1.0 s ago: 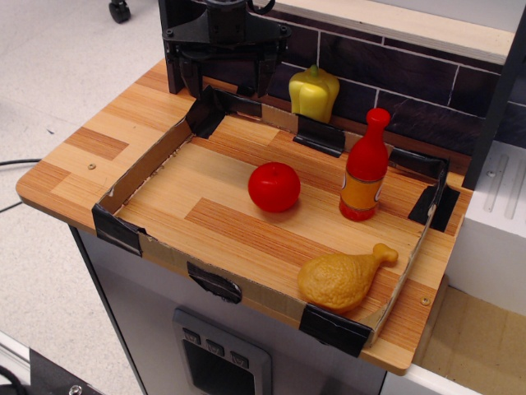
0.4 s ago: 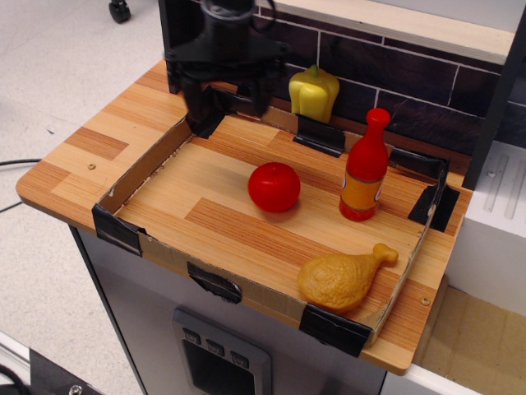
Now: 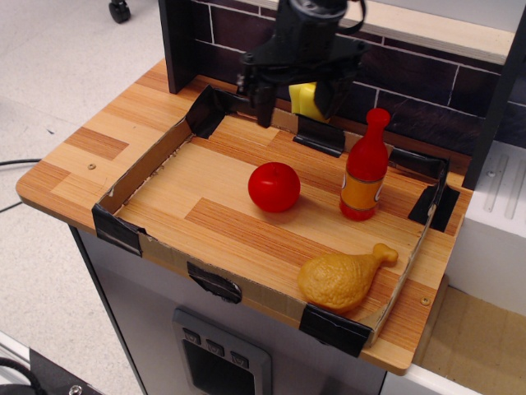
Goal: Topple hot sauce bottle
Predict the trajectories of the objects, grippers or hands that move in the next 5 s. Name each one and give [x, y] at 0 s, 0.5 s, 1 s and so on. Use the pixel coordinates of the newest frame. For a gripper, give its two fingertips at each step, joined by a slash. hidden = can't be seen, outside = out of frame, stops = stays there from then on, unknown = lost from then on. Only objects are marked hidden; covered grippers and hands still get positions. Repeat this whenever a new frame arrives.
red hot sauce bottle: [365, 170] [365, 170] [365, 170] [371, 171] [381, 172] [398, 179] [388, 174] [379, 156] [358, 149] [346, 155] [333, 160]
black robot gripper: [264, 125]/[325, 116] [299, 126]/[351, 109] [331, 144]/[380, 117] [355, 148]/[394, 121] [374, 143]/[399, 121] [385, 143]/[402, 121] [362, 145]/[377, 120] [340, 131]/[356, 108] [310, 126]/[325, 103] [290, 139]/[306, 116] [277, 150]/[293, 127]

